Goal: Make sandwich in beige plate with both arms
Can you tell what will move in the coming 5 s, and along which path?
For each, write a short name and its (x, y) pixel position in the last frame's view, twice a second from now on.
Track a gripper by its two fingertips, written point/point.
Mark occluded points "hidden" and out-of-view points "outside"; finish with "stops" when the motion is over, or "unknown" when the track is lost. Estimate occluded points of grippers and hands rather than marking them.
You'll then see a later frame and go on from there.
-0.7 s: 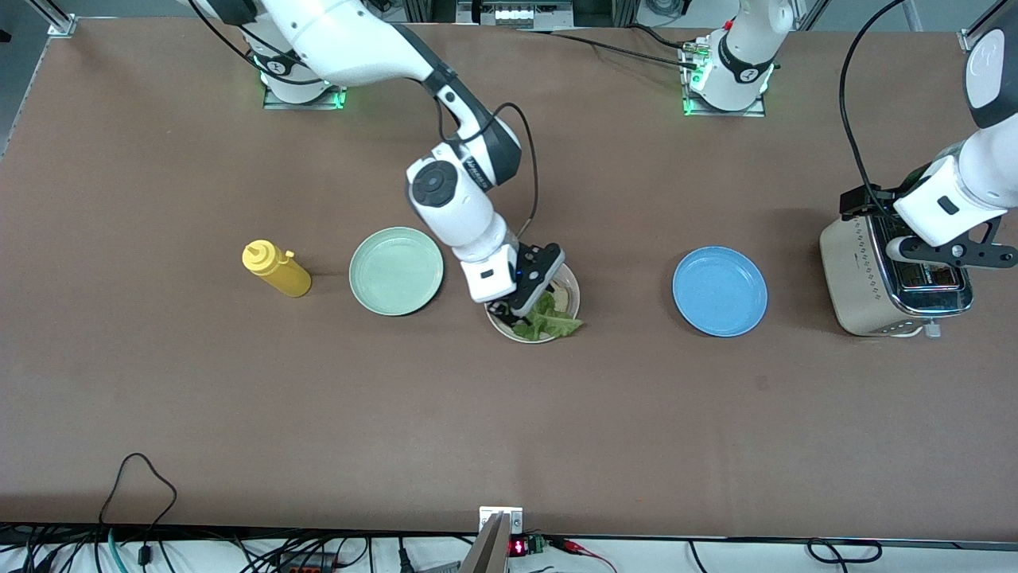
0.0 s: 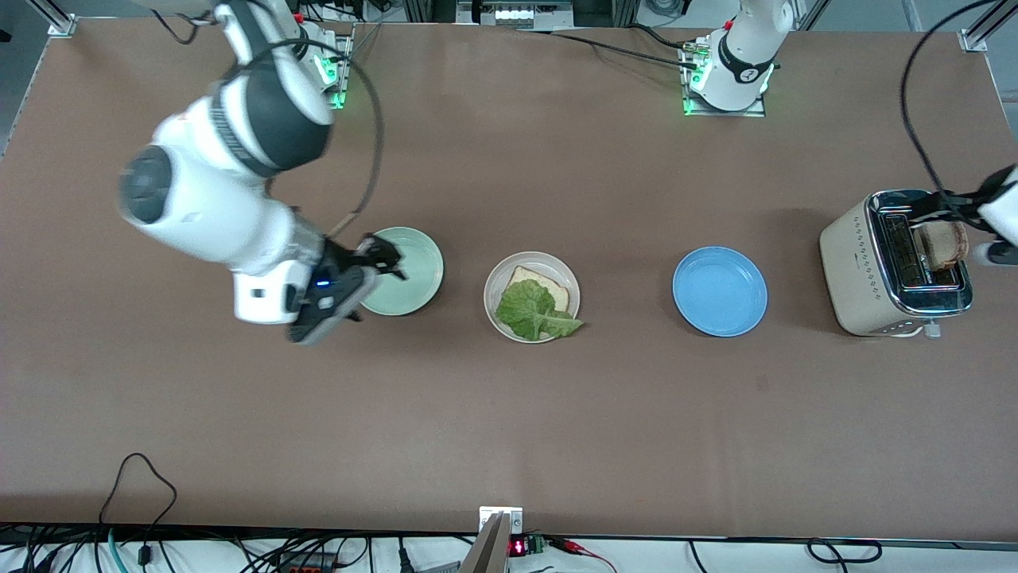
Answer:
slice of toasted bread: (942, 244) (941, 243) (940, 242) (943, 239) (951, 231) (955, 219) (869, 235) (694, 233) (579, 265) (539, 280) (535, 287)
robot's left gripper: (916, 221)/(981, 224) (957, 229)/(1016, 234) (945, 231)/(988, 237) (946, 240)/(954, 241) (959, 230)/(967, 231) (990, 206)/(996, 207) (887, 226)/(892, 229) (700, 227)/(704, 229) (586, 269)/(589, 270) (547, 289)/(549, 291) (549, 291)/(551, 293)
robot's right gripper: (354, 317)/(397, 279) (232, 318)/(283, 290) (141, 287)/(197, 269) (89, 241)/(151, 233) (73, 208)/(137, 203) (81, 191)/(145, 188) (80, 189)/(144, 185) (77, 187)/(141, 184) stops

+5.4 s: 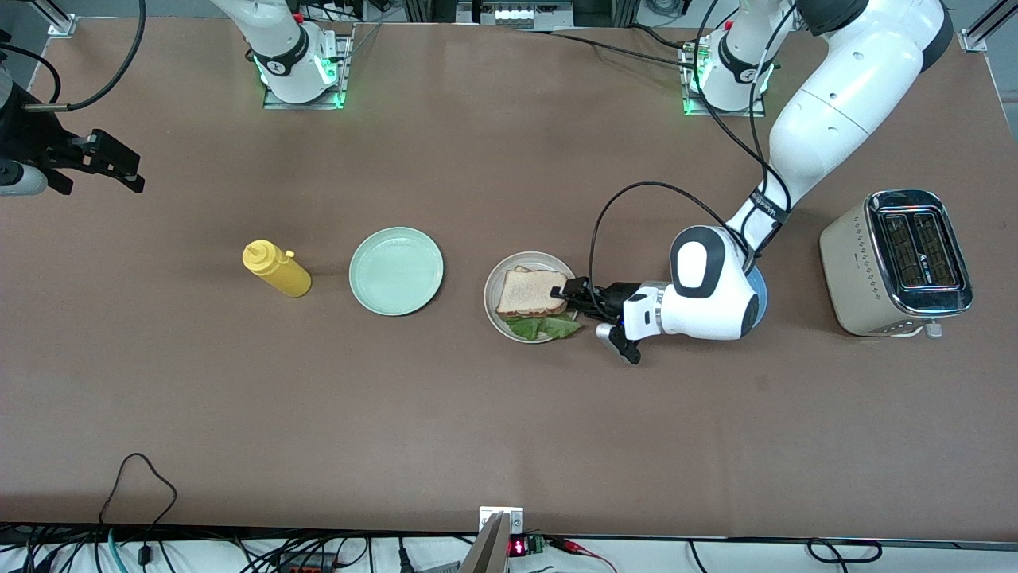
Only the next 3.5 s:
robot's left gripper: (553, 293)/(561, 301) (577, 286)/(599, 313) (642, 271)/(670, 303) (723, 247)/(767, 279) (797, 237)/(859, 256) (832, 227)/(897, 230) (832, 209)/(898, 218) (833, 202)/(897, 211)

